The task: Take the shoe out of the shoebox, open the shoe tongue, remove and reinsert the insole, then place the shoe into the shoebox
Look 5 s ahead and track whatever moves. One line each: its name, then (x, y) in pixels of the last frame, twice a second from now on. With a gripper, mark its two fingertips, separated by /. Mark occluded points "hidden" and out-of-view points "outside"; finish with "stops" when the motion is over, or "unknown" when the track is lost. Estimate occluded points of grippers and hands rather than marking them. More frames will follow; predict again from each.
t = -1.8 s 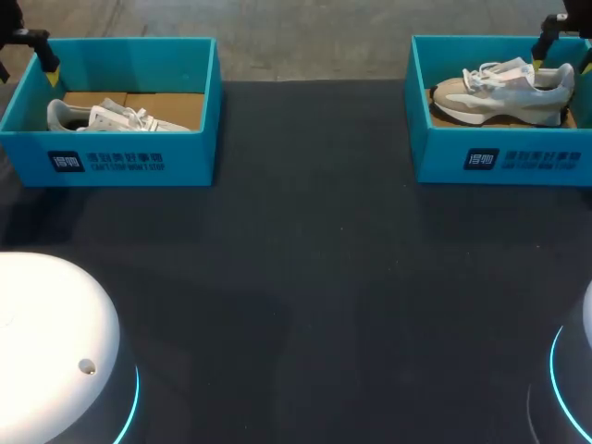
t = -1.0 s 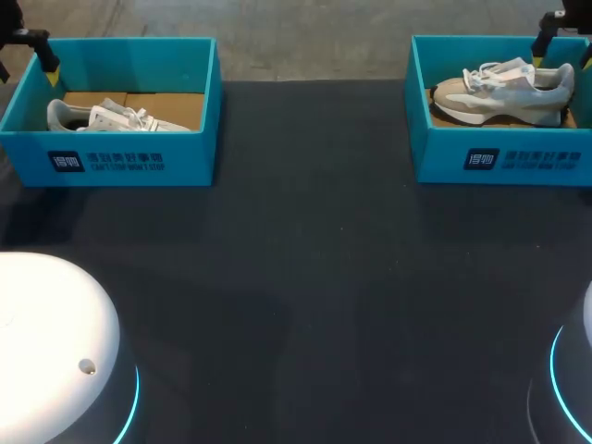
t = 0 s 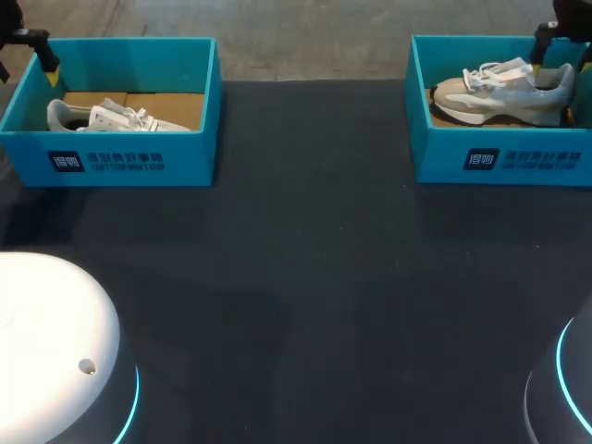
white and beige sneaker: (504, 94) (504, 94) (504, 94) (504, 94) (504, 94) (504, 94) (500, 94) (495, 91) (498, 72) (507, 50) (515, 30)
robot's right gripper: (537, 71)/(577, 69) (546, 74)/(577, 71) (550, 78)/(577, 76) (551, 84)/(580, 81) (548, 87)/(577, 85) (547, 95)/(574, 93) (557, 97)/(568, 96) (555, 94)/(562, 93) (563, 70)/(570, 69) (577, 47)/(584, 46) outside

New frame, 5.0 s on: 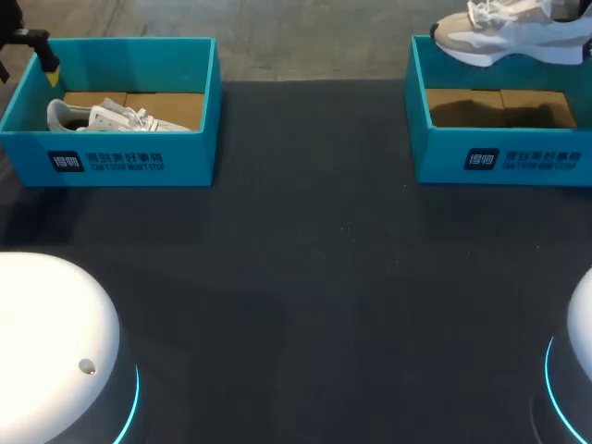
white and beige sneaker: (515, 30) (511, 29) (489, 52) (459, 89) (428, 127) (404, 156) (372, 194) (351, 225) (339, 252) (330, 274) (323, 283)
robot's right gripper: outside outside (575, 50)/(584, 48) (527, 111)/(536, 110) (504, 140)/(514, 139) (508, 144)/(517, 143) (458, 191)/(466, 191) (439, 226)/(448, 226) (422, 257)/(430, 256) (415, 270)/(423, 270) (407, 282)/(415, 282)

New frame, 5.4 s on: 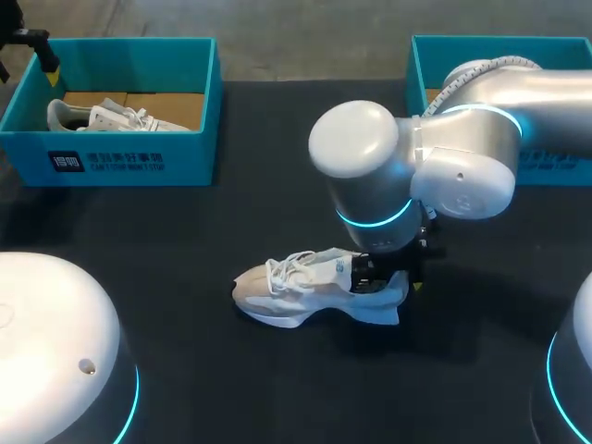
robot's right gripper: (405, 286)/(413, 285) (394, 282)/(424, 279) (381, 262)/(434, 260) (391, 245)/(446, 237) (417, 243)/(463, 219) (433, 248)/(466, 223) (452, 268)/(459, 234) (448, 275)/(458, 237) (449, 280)/(461, 241) (459, 299)/(463, 256) (475, 302)/(477, 261)

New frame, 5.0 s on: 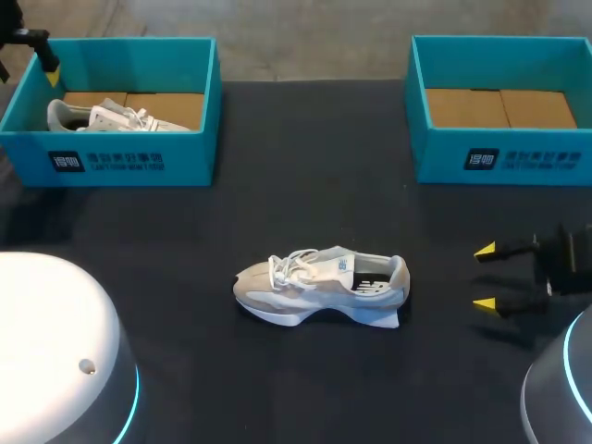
robot's right gripper: (475, 302)/(477, 261) (475, 303)/(476, 261) (448, 303)/(450, 264) (411, 310)/(416, 271) (391, 318)/(397, 278) (383, 314)/(389, 276) (395, 314)/(401, 276) (407, 305)/(408, 268) (393, 307)/(391, 270) (378, 312)/(376, 275) (368, 315)/(366, 277)

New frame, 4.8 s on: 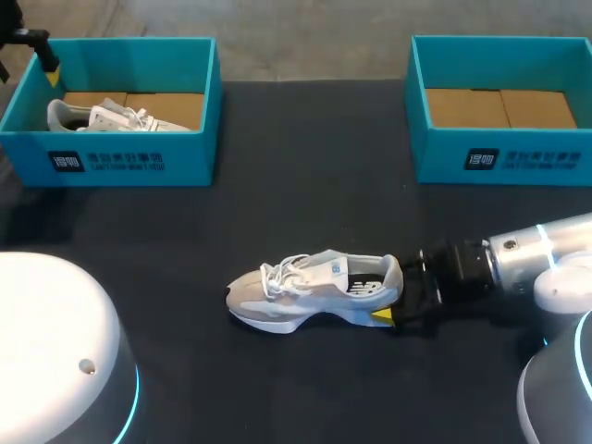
white and beige sneaker: (314, 291) (313, 292) (312, 292) (310, 293) (307, 296) (305, 295) (303, 292) (300, 289) stops
robot's left gripper: (52, 81)/(7, 79) (52, 81)/(7, 79) (52, 81)/(7, 79) (52, 81)/(7, 79) (52, 81)/(7, 79) (52, 81)/(7, 79) (52, 81)/(7, 79) (52, 81)/(7, 79) (52, 81)/(7, 79) (75, 81)/(26, 83) (123, 98)/(70, 98)
robot's right gripper: (372, 314)/(369, 276) (363, 315)/(363, 274) (363, 310)/(363, 270) (362, 314)/(363, 277) (358, 320)/(361, 281) (354, 315)/(355, 277) (351, 311)/(354, 273) (348, 311)/(352, 274) stops

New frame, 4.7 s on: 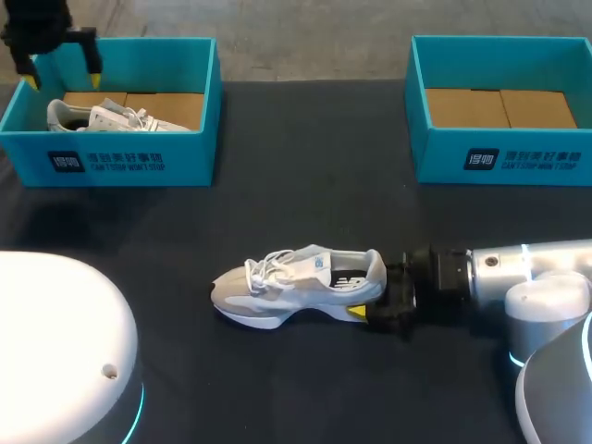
robot's left gripper: (95, 86)/(43, 88) (137, 106)/(83, 105) (161, 117)/(106, 123) (201, 123)/(157, 140) (202, 125)/(162, 145) (216, 160)/(199, 186) (217, 169)/(226, 187) (224, 189)/(255, 201) (210, 208)/(258, 214) (237, 231)/(288, 234) (250, 241)/(304, 241)

